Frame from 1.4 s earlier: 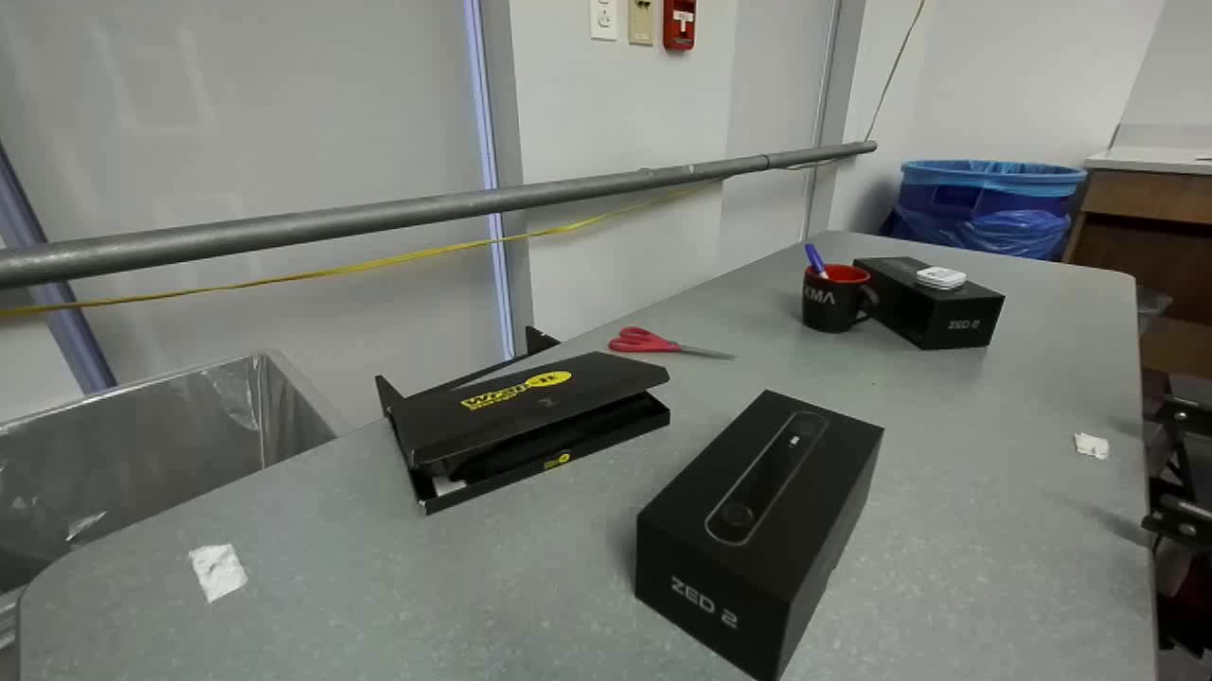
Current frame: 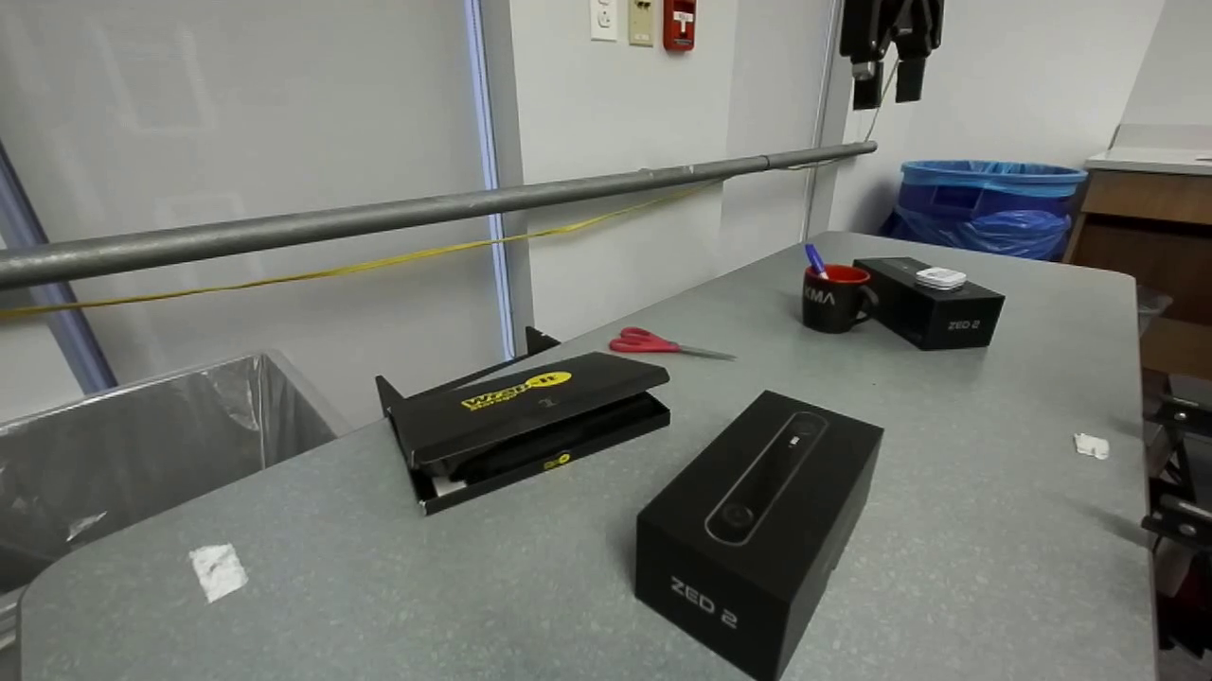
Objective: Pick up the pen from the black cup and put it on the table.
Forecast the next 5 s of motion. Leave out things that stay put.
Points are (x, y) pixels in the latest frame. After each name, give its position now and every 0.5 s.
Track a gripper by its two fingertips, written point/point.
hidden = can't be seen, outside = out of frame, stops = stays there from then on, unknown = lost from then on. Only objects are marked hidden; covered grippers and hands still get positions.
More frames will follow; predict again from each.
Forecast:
white pen with blue cap: (826, 282) (826, 282) (826, 282) (826, 282) (826, 282) (826, 282) (827, 284) (828, 264) (842, 221) (868, 238) (873, 318)
robot gripper: (865, 108)/(907, 100) (847, 150)/(889, 138) (828, 192)/(871, 176) (810, 232)/(854, 213) (804, 247)/(848, 228) (798, 262)/(843, 243) (802, 263)/(824, 254) (803, 237)/(818, 231) (813, 192)/(827, 186) (823, 212)/(837, 205) (816, 299)/(829, 289)

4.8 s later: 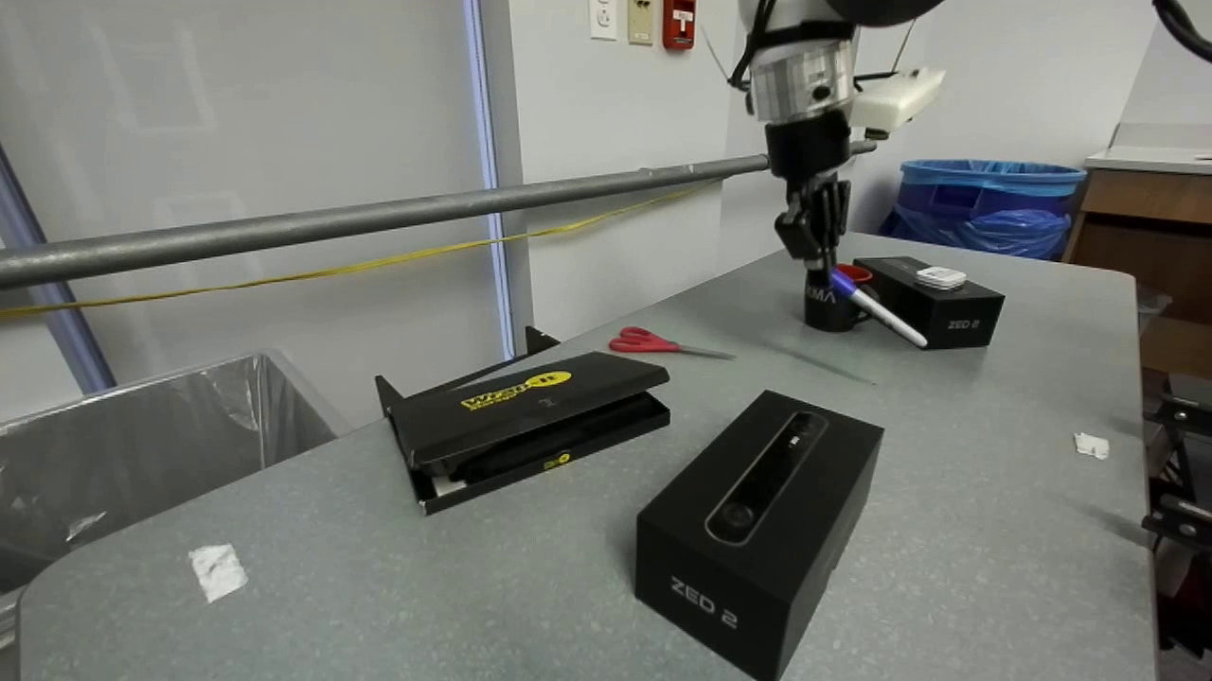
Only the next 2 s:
white pen with blue cap: (877, 308) (867, 334) (856, 355) (843, 354) (829, 352)
robot gripper: (820, 286)/(833, 276) (810, 319)/(822, 308) (799, 349)/(811, 334) (788, 354)/(799, 329) (776, 359)/(788, 323)

